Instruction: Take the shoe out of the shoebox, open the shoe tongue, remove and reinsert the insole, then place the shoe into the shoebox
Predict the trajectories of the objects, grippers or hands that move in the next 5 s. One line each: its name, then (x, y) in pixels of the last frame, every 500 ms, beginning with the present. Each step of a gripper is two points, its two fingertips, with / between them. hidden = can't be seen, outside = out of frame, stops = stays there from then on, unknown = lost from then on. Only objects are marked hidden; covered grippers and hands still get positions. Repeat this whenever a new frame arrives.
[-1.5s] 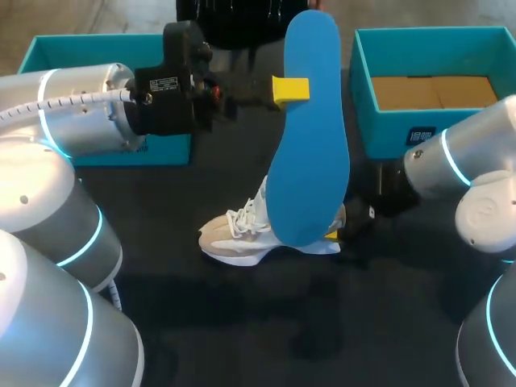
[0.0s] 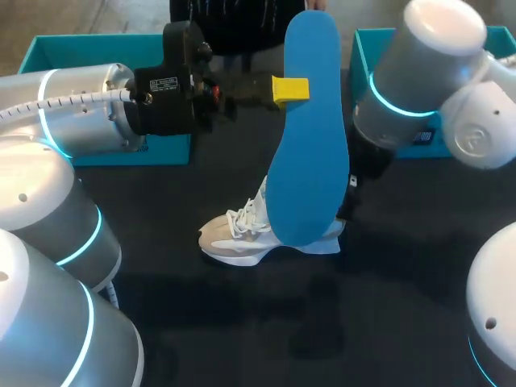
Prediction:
white and beige sneaker: (276, 228) (276, 228) (276, 228) (276, 228) (276, 228) (276, 228) (276, 228) (276, 228) (276, 228) (273, 230) (265, 209)
robot's right gripper: (338, 219)/(341, 183) (333, 214)/(335, 178) (331, 213)/(334, 176) (332, 213)/(334, 176) (333, 213)/(335, 176) (320, 195)/(321, 160) (304, 205)/(304, 171) (299, 216)/(298, 184) (294, 213)/(295, 194) (291, 209)/(291, 208) (289, 198)/(290, 197)

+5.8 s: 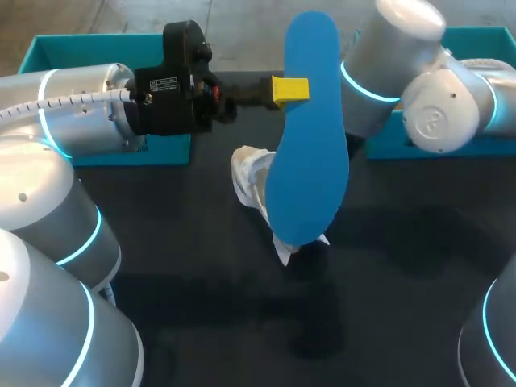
white and beige sneaker: (277, 199) (277, 198) (276, 202) (277, 207) stops
robot's right gripper: (298, 198)/(300, 198) (296, 201)/(297, 201) (293, 208)/(295, 208) (292, 215)/(295, 215) (275, 202)/(300, 203) (279, 198)/(311, 199) (276, 179)/(307, 184) (291, 155)/(311, 168) (313, 122)/(322, 145) (321, 105)/(323, 137) (322, 105)/(323, 138)

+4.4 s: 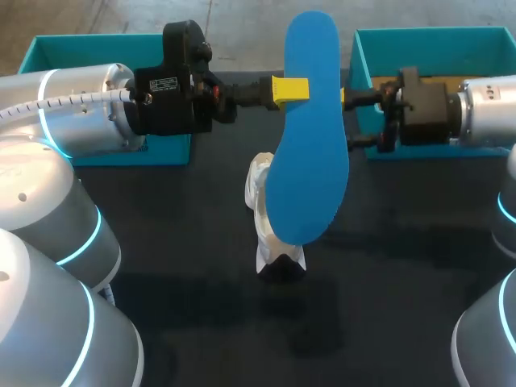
blue and black insole: (310, 135) (310, 138) (293, 133) (271, 125) (272, 113) (273, 114) (273, 119) (277, 122) (287, 126) (294, 127) (298, 125)
robot's left gripper: (308, 89)/(307, 89) (308, 89)/(307, 89) (294, 107)/(294, 108) (270, 116)/(269, 118) (270, 108)/(269, 111) (270, 109)/(269, 111) (267, 124)/(266, 127) (268, 135)/(267, 137) (283, 145)/(282, 146) (297, 149)/(296, 150) (294, 150)/(294, 151)
robot's right gripper: (320, 107)/(322, 138) (323, 105)/(323, 138) (322, 105)/(323, 137) (323, 105)/(324, 137) (323, 105)/(324, 137) (322, 105)/(323, 137) (322, 105)/(323, 137) (322, 105)/(323, 137) (318, 104)/(318, 137) (304, 104)/(304, 127) (303, 113)/(303, 115)

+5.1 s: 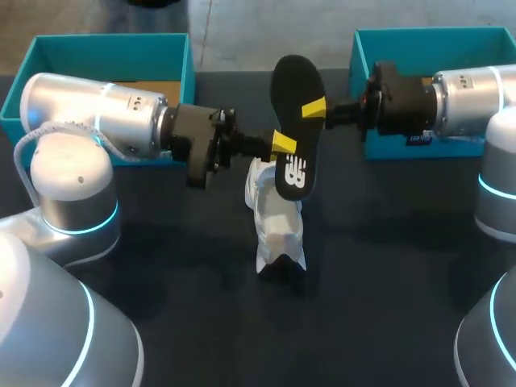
blue and black insole: (298, 126) (296, 133) (293, 139) (290, 142) (289, 139) (291, 137) (292, 136) (293, 134) (297, 134) (301, 134) (305, 133)
robot's left gripper: (294, 150)/(294, 151) (282, 128)/(271, 156) (271, 88)/(247, 131) (269, 61)/(231, 95) (285, 44)/(236, 69) (299, 45)/(244, 56) (308, 36)/(252, 40) (316, 36)/(259, 39) (325, 44)/(269, 49) (326, 60)/(273, 71) (310, 65)/(263, 88)
robot's right gripper: (302, 114)/(302, 115) (303, 121)/(303, 122) (298, 127)/(298, 128) (295, 130)/(295, 131) (294, 126)/(294, 128) (296, 124)/(297, 126) (296, 125)/(296, 126) (298, 123)/(298, 124) (302, 121)/(302, 123) (306, 122)/(306, 123) (313, 121)/(313, 123)

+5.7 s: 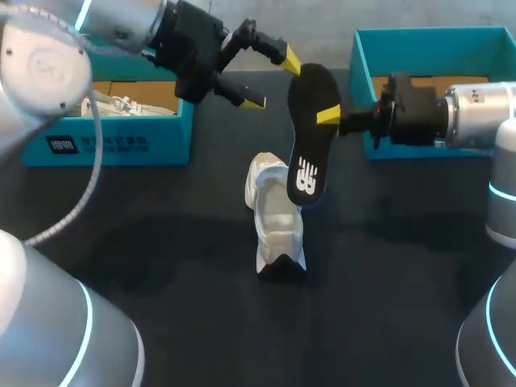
blue and black insole: (311, 132) (314, 131) (313, 132) (307, 139) (302, 142) (297, 142) (296, 142) (293, 149) (289, 166) (278, 181) (277, 181)
robot's left gripper: (297, 72)/(265, 102) (295, 85)/(275, 118) (292, 99)/(284, 131) (296, 104)/(296, 133) (299, 108)/(299, 125) (301, 112)/(301, 124) (300, 118)/(300, 120) (297, 124)/(297, 127) (292, 145)/(292, 148) (280, 157)/(281, 160) (279, 157)/(280, 161)
robot's right gripper: (317, 120)/(317, 121) (320, 118)/(320, 119) (319, 118)/(319, 119) (312, 124)/(312, 126) (305, 129)/(305, 131) (301, 128)/(302, 129) (301, 126)/(301, 130) (307, 113)/(311, 142) (326, 139)/(333, 170) (333, 159)/(341, 189) (333, 159)/(342, 189)

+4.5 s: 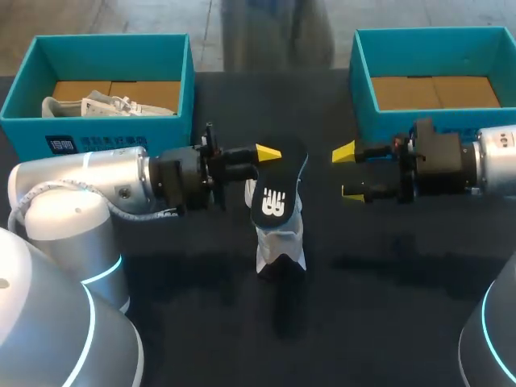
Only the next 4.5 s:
blue and black insole: (278, 181) (277, 181) (277, 181) (277, 180) (273, 179) (258, 179) (249, 187) (245, 200) (243, 208) (243, 207)
robot's left gripper: (280, 157)/(281, 160) (279, 157)/(280, 161) (279, 157)/(279, 161) (279, 157)/(279, 161) (278, 157)/(278, 160) (266, 166)/(266, 169) (260, 181)/(260, 184) (255, 197)/(256, 200) (258, 203)/(259, 206) (255, 203)/(255, 206)
robot's right gripper: (333, 159)/(341, 189) (333, 159)/(342, 189) (333, 158)/(342, 189) (333, 159)/(342, 189) (333, 159)/(343, 189) (324, 171)/(340, 200) (316, 188)/(335, 216) (309, 210)/(332, 232) (300, 212)/(325, 233) (301, 214)/(329, 227)

